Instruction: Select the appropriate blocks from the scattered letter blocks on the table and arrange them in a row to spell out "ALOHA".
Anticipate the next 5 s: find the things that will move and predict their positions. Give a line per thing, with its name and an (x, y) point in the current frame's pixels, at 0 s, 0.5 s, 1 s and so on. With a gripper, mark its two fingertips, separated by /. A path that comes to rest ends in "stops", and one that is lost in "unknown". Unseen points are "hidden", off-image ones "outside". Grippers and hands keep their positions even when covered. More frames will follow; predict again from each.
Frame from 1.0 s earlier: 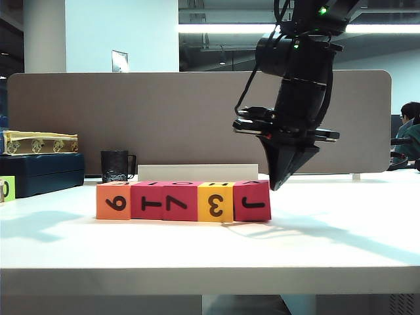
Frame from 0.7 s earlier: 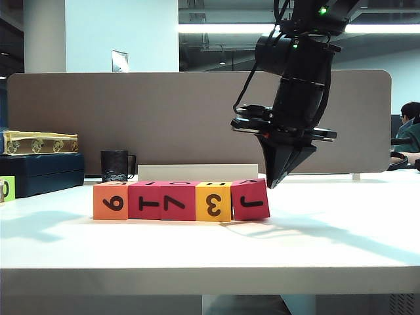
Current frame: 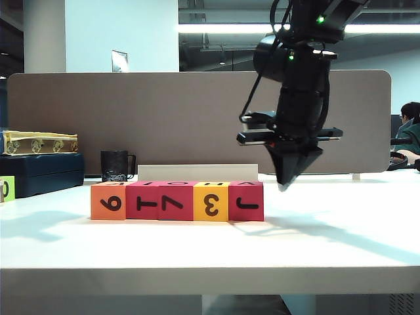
robot's left gripper: outside outside outside outside outside outside (98, 11)/(99, 10) (63, 57)/(63, 56) (29, 50)/(30, 50) (27, 53)/(27, 52) outside
robot's right gripper: (280, 192)/(280, 192) (265, 181)/(265, 181) (254, 179)/(254, 179) (253, 182)/(253, 182) (250, 183)/(250, 183) (268, 173)/(268, 173) (285, 30)/(285, 30) (366, 88)/(366, 89) (374, 66)/(374, 66) stops

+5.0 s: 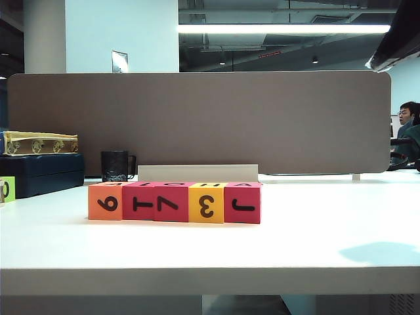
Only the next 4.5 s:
robot's right gripper: (374, 66)/(374, 66) (374, 66)/(374, 66) (374, 66)/(374, 66) (374, 66)/(374, 66) (377, 65)/(377, 65) outside outside outside outside outside

